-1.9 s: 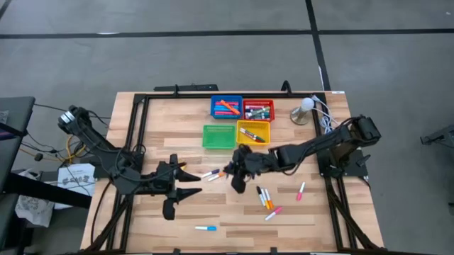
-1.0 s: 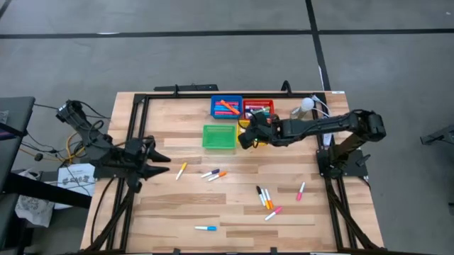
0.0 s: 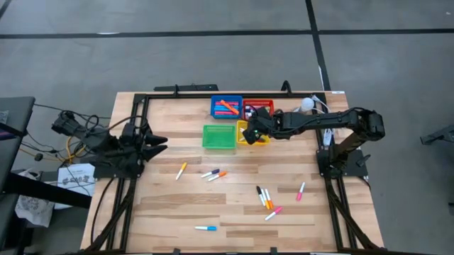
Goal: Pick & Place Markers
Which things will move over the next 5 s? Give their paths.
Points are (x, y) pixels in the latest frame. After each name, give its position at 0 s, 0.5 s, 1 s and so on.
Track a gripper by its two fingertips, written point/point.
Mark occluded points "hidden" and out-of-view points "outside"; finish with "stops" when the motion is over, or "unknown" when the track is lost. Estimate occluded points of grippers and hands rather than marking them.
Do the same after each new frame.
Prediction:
robot's left gripper: (169, 140)/(168, 147) (170, 139)/(169, 146) (174, 144)/(173, 151) (180, 155)/(180, 160) (180, 162)/(179, 167) (181, 165)/(179, 170) (181, 165)/(180, 170) (181, 165)/(180, 170) (181, 165)/(180, 169) (181, 165)/(180, 170) (183, 167)/(183, 172)
robot's right gripper: (257, 124)/(257, 123) (257, 124)/(257, 124) (248, 139)/(249, 139) (240, 159)/(240, 159) (263, 173)/(265, 173) (288, 184)/(290, 184) (297, 191)/(301, 191) (295, 193)/(301, 193) (298, 192)/(304, 191) (298, 194)/(303, 194) (300, 194)/(301, 194)

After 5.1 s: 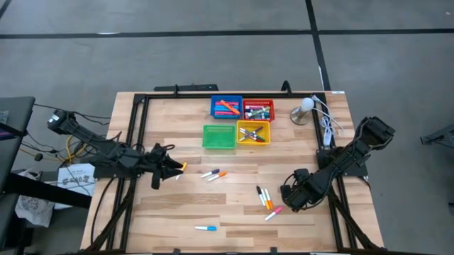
robot's left gripper: (184, 167)/(183, 172) (184, 167)/(184, 173) (184, 167)/(183, 173) (184, 167)/(184, 172) (184, 149)/(182, 153) (194, 141)/(192, 144) (214, 141)/(212, 144) (220, 140)/(219, 142) stops
robot's right gripper: (300, 194)/(301, 194) (296, 194)/(297, 193) (280, 189)/(282, 189) (258, 177)/(259, 176) (222, 156)/(222, 155) (217, 152)/(218, 151) (216, 148)/(217, 148) (216, 149)/(217, 148) (216, 150)/(217, 149) (217, 154)/(218, 151) (222, 160)/(226, 152)

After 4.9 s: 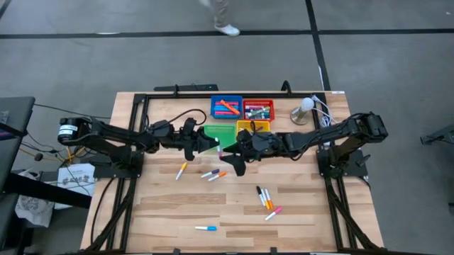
white marker with pink cap: (219, 148) (219, 140) (212, 136) (211, 136) (212, 139) stops
robot's left gripper: (220, 143)/(220, 144) (220, 135)/(220, 136) (214, 127)/(215, 129) (213, 126)/(215, 129) (212, 127)/(215, 133) (213, 136)/(215, 142) (202, 158)/(203, 165) (196, 168)/(196, 175) (192, 179)/(192, 186) stops
robot's right gripper: (220, 158)/(223, 151) (236, 163)/(241, 156) (239, 162)/(244, 157) (239, 162)/(244, 157) (239, 162)/(244, 157) (242, 168)/(247, 162) (251, 185)/(255, 179) (253, 189)/(259, 185) (251, 201)/(257, 197) (249, 199)/(255, 195) (265, 213)/(270, 208)

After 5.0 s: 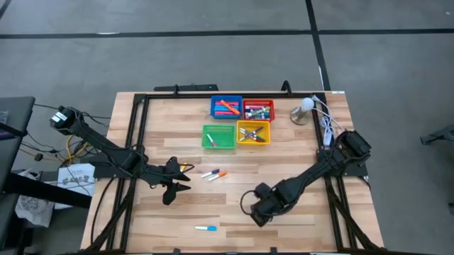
white marker with pink cap: hidden hidden hidden hidden hidden hidden hidden hidden hidden (205, 177) (197, 167)
robot's left gripper: (190, 181)/(190, 188) (191, 180)/(191, 187) (191, 180)/(191, 187) (191, 180)/(191, 187) (191, 180)/(191, 187) (191, 180)/(191, 187) (191, 180)/(191, 187) (191, 180)/(191, 187) (198, 178)/(197, 185) (199, 161)/(198, 167) (200, 156)/(199, 161)
robot's right gripper: (265, 213)/(270, 208) (278, 222)/(279, 215) (278, 219)/(277, 214) (280, 215)/(279, 210) (279, 214)/(277, 209) (278, 214)/(277, 208) (279, 214)/(278, 210) (276, 219)/(275, 217) (247, 214)/(247, 212) (199, 179)/(200, 177) (194, 172)/(195, 170)

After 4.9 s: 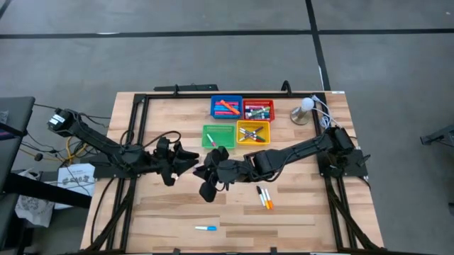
white marker with pink cap: (197, 167) (197, 167) (197, 167) (197, 165) (198, 161) hidden hidden hidden hidden hidden (218, 133)
robot's left gripper: (200, 156)/(199, 161) (200, 158)/(199, 161) (200, 160)/(199, 161) (201, 158)/(200, 159) (203, 144)/(203, 146) (208, 119)/(210, 120) (220, 114)/(221, 115) (221, 115)/(222, 116) (224, 121)/(226, 122) (224, 136)/(225, 138) (196, 155)/(197, 158)
robot's right gripper: (194, 173)/(195, 171) (193, 171)/(194, 169) (192, 173)/(194, 169) (195, 173)/(196, 170) (207, 171)/(212, 160) (230, 162)/(235, 153) (243, 151)/(245, 142) (248, 146)/(249, 139) (244, 146)/(245, 138) (241, 146)/(243, 138) (231, 145)/(234, 138)

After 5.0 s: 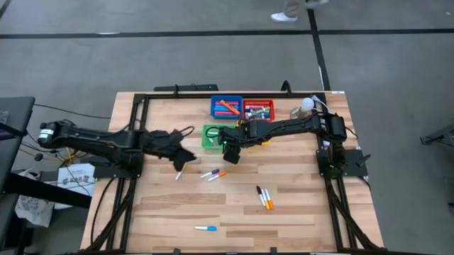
white marker with yellow cap: (182, 171) (182, 171) (182, 171) (182, 171) (181, 171) (180, 171) (182, 169) (189, 160) (194, 154) (198, 155) (199, 155)
robot's left gripper: (196, 155)/(197, 158) (173, 160)/(176, 162) (180, 162)/(183, 164) (180, 164)/(183, 166) (181, 166)/(185, 168) (184, 167)/(186, 168) (187, 164)/(188, 165) (194, 149)/(195, 150) (198, 144)/(198, 145) (201, 143)/(202, 144) (204, 147)/(204, 148)
robot's right gripper: (231, 145)/(234, 138) (217, 151)/(222, 145) (212, 159)/(217, 152) (212, 158)/(217, 152) (212, 158)/(217, 152) (212, 159)/(217, 153) (212, 159)/(217, 153) (207, 157)/(212, 152) (200, 165)/(203, 159) (197, 170)/(199, 165) (193, 170)/(194, 166)

